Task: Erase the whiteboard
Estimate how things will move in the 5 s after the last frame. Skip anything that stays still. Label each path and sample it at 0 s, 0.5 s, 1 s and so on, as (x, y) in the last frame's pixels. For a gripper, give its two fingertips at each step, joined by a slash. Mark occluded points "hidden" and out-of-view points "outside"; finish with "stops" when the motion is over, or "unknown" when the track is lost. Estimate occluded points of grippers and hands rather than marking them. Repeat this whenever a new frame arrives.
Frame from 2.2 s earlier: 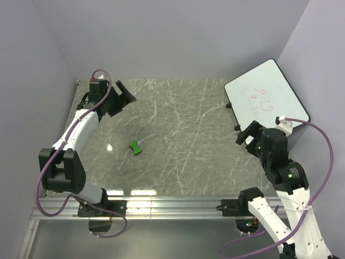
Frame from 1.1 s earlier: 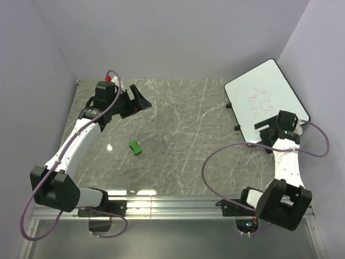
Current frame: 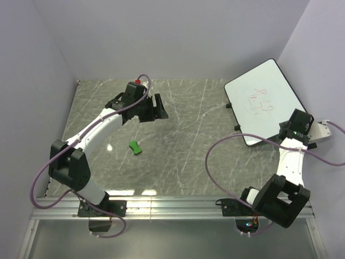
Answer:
black-framed whiteboard: (264, 102) (264, 101) (264, 96) (259, 95) (255, 97) (253, 100) (253, 100) (253, 100) (253, 100) (253, 98) (251, 96)
robot's left gripper: (154, 119)/(167, 116) (154, 123)/(167, 121) (153, 125)/(166, 123) (152, 126)/(164, 124) (154, 123)/(163, 121) (153, 123)/(162, 120) (151, 123)/(163, 120) (151, 123)/(163, 120) (150, 123)/(162, 119) (150, 123)/(162, 119) (148, 123)/(159, 119)
robot's right gripper: (289, 130)/(295, 147) (286, 128)/(290, 143) (285, 123)/(285, 124) (273, 123)/(274, 124) (254, 126)/(255, 127) (236, 140)/(236, 140) (241, 115)/(253, 127) (280, 96)/(289, 111) (281, 97)/(289, 111) (274, 100)/(278, 108) (272, 98)/(272, 98)

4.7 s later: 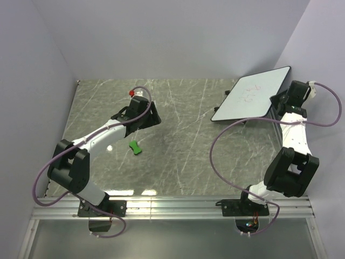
black-framed whiteboard: (252, 96) (250, 97) (215, 106) (197, 124) (183, 146) (195, 122) (190, 111) (189, 102) (188, 96) (187, 90) (187, 89)
robot's left gripper: (149, 123)/(160, 120) (147, 123)/(158, 119) (146, 122)/(157, 118) (145, 122)/(156, 119) (146, 121)/(156, 117) (142, 119)/(154, 115) (127, 117)/(142, 112) (122, 116)/(136, 111) (126, 115)/(141, 110) (128, 111)/(143, 106) (145, 103)/(159, 99)
robot's right gripper: (274, 98)/(274, 100) (267, 102)/(267, 102) (235, 108)/(235, 108) (215, 120)/(215, 120) (208, 139)/(208, 139) (220, 112)/(220, 112) (207, 94)/(207, 94) (207, 93)/(207, 93) (206, 85)/(206, 85) (205, 79)/(205, 79) (204, 82)/(204, 82)

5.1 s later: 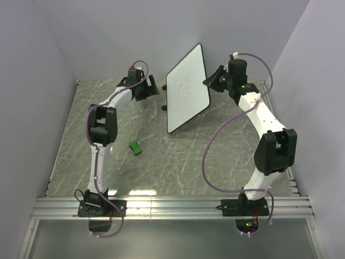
black-framed whiteboard: (187, 90) (187, 91) (188, 92) (190, 103) (192, 115) (192, 117) stops
robot's left gripper: (147, 98)/(159, 93) (158, 102)/(170, 98) (167, 105)/(170, 102) (167, 114)/(169, 112) (174, 141)/(177, 140) (162, 137)/(175, 135) (132, 112)/(148, 106) (128, 135)/(141, 131) (129, 145)/(141, 140) (130, 151)/(139, 148) (135, 147)/(135, 147)
robot's right gripper: (204, 83)/(204, 83) (205, 85)/(205, 85) (206, 87)/(206, 87) (209, 98)/(209, 98) (212, 112)/(212, 112) (212, 113)/(212, 113) (208, 116)/(221, 120) (221, 104)/(237, 107) (221, 117)/(237, 121) (220, 120)/(235, 124) (217, 117)/(232, 120)

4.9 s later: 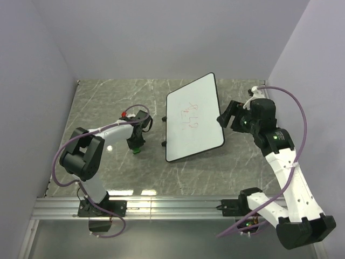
green eraser: (135, 147) (152, 119) (184, 114) (196, 121) (188, 111) (184, 105) (199, 116) (179, 102) (199, 111) (187, 128) (179, 112)
robot's left gripper: (134, 148)/(136, 147) (149, 125)/(149, 125) (186, 109)/(187, 109) (199, 124)/(199, 125) (188, 109)/(189, 109) (184, 104)/(184, 104) (204, 120)/(204, 120) (179, 103)/(180, 103) (199, 112)/(199, 113) (187, 131)/(187, 131) (179, 111)/(180, 111)
robot's right gripper: (218, 118)/(233, 122) (215, 112)/(224, 114) (215, 109)/(215, 109) (214, 108)/(214, 108) (214, 109)/(214, 109) (215, 112)/(215, 112) (214, 112)/(214, 112) (215, 112)/(215, 112) (215, 113)/(215, 113) stops

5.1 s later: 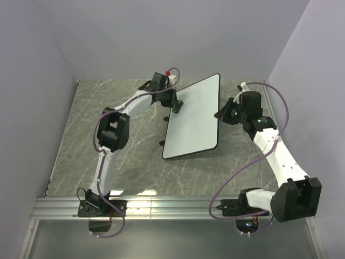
black-framed whiteboard: (193, 119) (193, 120) (193, 120) (192, 120) (191, 120) (189, 122) (188, 126) stops
green eraser: (177, 106) (189, 114) (194, 101) (180, 119) (178, 139) (181, 133) stops
robot's left gripper: (179, 108)/(179, 108) (191, 116)/(191, 116) (194, 102)/(194, 102) (178, 122)/(179, 122) (179, 144)/(179, 144) (169, 118)/(181, 119) (136, 98)/(152, 96) (130, 99)/(147, 96) (139, 101)/(154, 99) (176, 124)/(188, 123) (178, 130)/(189, 129)
robot's right gripper: (216, 116)/(216, 116) (216, 118)/(216, 118) (216, 118)/(216, 118) (216, 118)/(216, 118) (214, 117)/(214, 117) (211, 119)/(211, 119) (211, 119)/(211, 119) (203, 117)/(216, 119) (224, 102)/(243, 106) (239, 110)/(259, 115) (239, 115)/(260, 120)

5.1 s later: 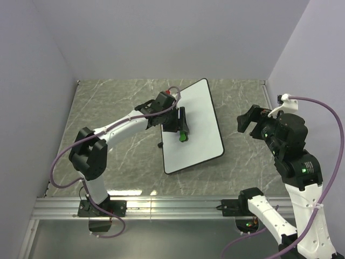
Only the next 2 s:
green eraser: (183, 134) (182, 134) (154, 135) (133, 144) (134, 145)
robot's left gripper: (177, 131)/(188, 130) (181, 134)/(184, 134) (136, 120)/(139, 119) (119, 141)/(137, 137) unknown

